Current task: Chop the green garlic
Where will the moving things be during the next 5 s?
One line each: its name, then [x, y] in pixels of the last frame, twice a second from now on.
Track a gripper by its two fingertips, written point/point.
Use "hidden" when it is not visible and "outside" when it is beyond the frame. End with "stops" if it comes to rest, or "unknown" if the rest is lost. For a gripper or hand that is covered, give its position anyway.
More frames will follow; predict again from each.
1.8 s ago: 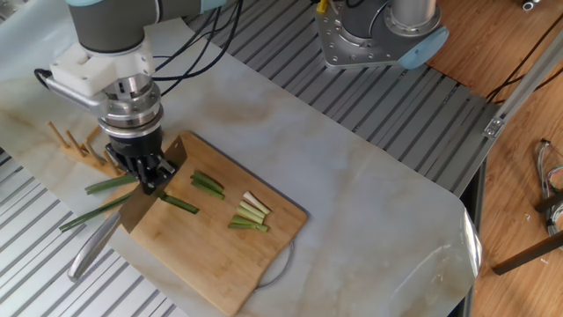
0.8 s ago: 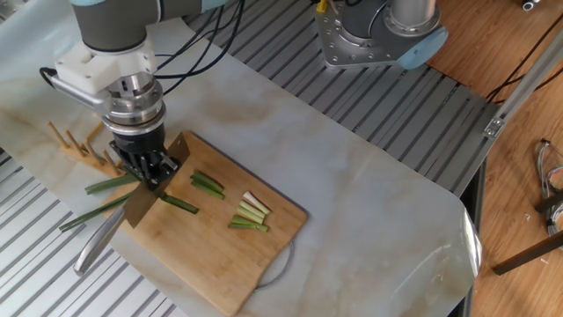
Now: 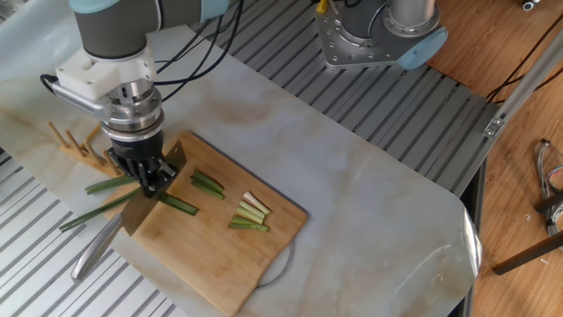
steel cleaver: [135, 208] [134, 210] [133, 211] [134, 212] [133, 212] [133, 212] [134, 211] [134, 210] [131, 212] [128, 215] [128, 218]
gripper: [152, 193]/[151, 192] [152, 194]/[151, 194] [150, 196]/[150, 196] [152, 198]/[151, 198] [150, 196]/[150, 196] [152, 194]/[151, 194] [156, 190]/[156, 190] [159, 189]/[158, 188] [153, 195]/[153, 195] [147, 197]/[146, 196] [143, 211]/[143, 211]

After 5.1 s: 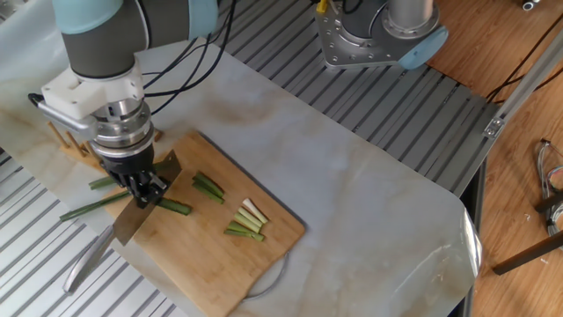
steel cleaver: [128, 218] [120, 229] [121, 233] [121, 235] [120, 241] [121, 240] [124, 235] [128, 229] [131, 225] [131, 225] [125, 231]
green garlic stalk: [150, 200] [146, 210] [145, 210] [145, 212] [145, 215] [146, 214] [149, 212] [153, 205] [152, 202] [153, 202] [152, 206]
gripper: [142, 212]/[142, 211] [139, 211]/[138, 211] [137, 222]/[136, 221] [136, 217]/[136, 217] [139, 227]/[138, 227] [143, 223]/[142, 223] [147, 218]/[146, 217] [150, 209]/[149, 209] [149, 207]/[149, 207] [144, 211]/[143, 210] [142, 221]/[141, 221]

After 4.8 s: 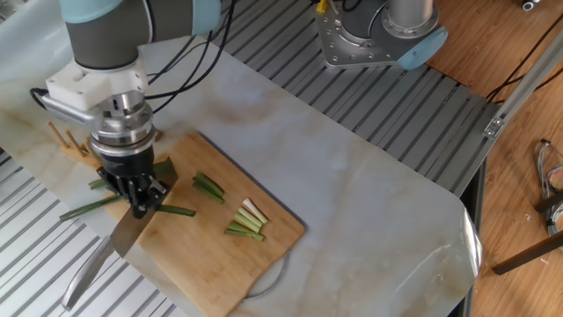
steel cleaver: [125, 231] [126, 233] [125, 234] [118, 234] [111, 234] [108, 235] [108, 237] [110, 238] [118, 236] [125, 238] [126, 243]
gripper: [142, 213]/[141, 212] [143, 224]/[142, 224] [143, 218]/[142, 218] [141, 219]/[140, 218] [130, 215]/[130, 215] [127, 221]/[127, 220] [129, 225]/[129, 224] [135, 226]/[135, 226] [140, 223]/[140, 223] [140, 221]/[139, 221] [141, 229]/[140, 229]

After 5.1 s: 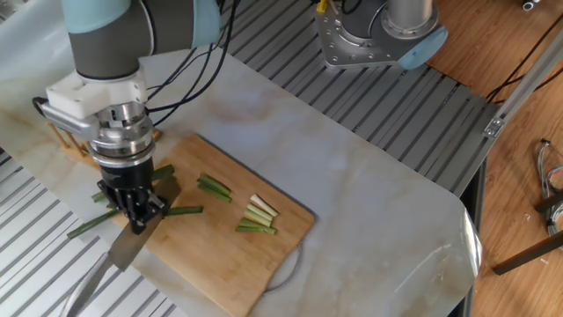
steel cleaver: [126, 244] [121, 244] [120, 242] [126, 232] [131, 222] [136, 215] [142, 209] [130, 207] [113, 198] [111, 191] [112, 193]
gripper: [140, 230]/[139, 229] [133, 226]/[132, 226] [133, 227]/[132, 226] [141, 215]/[141, 215] [148, 198]/[147, 198] [153, 190]/[153, 190] [155, 188]/[154, 187] [148, 187]/[147, 187] [127, 176]/[126, 176] [123, 168]/[122, 167] [120, 168]/[119, 168]

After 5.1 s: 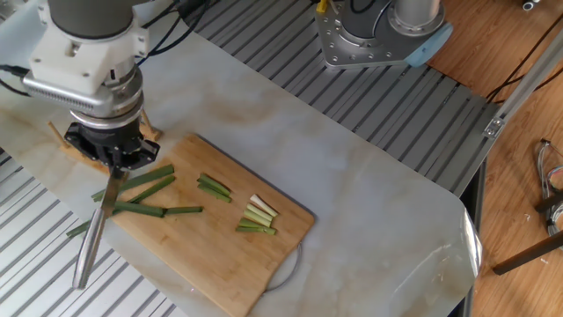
steel cleaver: [112, 194] [113, 198] [115, 200] [108, 183] [91, 158] [81, 145] [78, 141] [74, 137] [80, 132] [84, 131] [91, 135]
gripper: [120, 170]/[119, 170] [123, 177]/[122, 176] [129, 183]/[129, 182] [121, 159]/[120, 158] [104, 135]/[103, 135] [94, 125]/[93, 125] [94, 124]/[93, 124] [89, 121]/[89, 120] [94, 116]/[94, 116] [103, 118]/[102, 118] [108, 126]/[107, 125]

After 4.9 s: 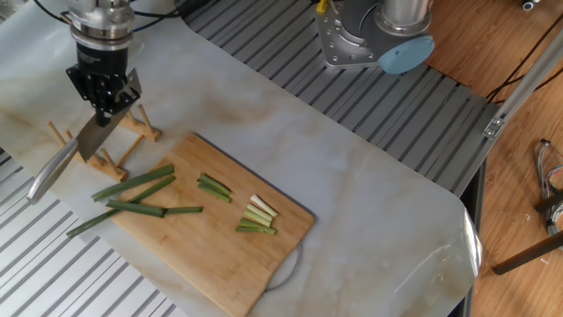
steel cleaver: [90, 135] [95, 138] [96, 138] [91, 143] [94, 148] [99, 156] stops
gripper: [106, 123]/[105, 122] [111, 126]/[110, 125] [111, 126]/[110, 126] [107, 130]/[105, 129] [109, 135]/[102, 131] [111, 132]/[104, 129] [113, 128]/[104, 124] [118, 116]/[115, 115] [137, 112]/[136, 112] [152, 123]/[151, 122] [153, 135]/[153, 134]

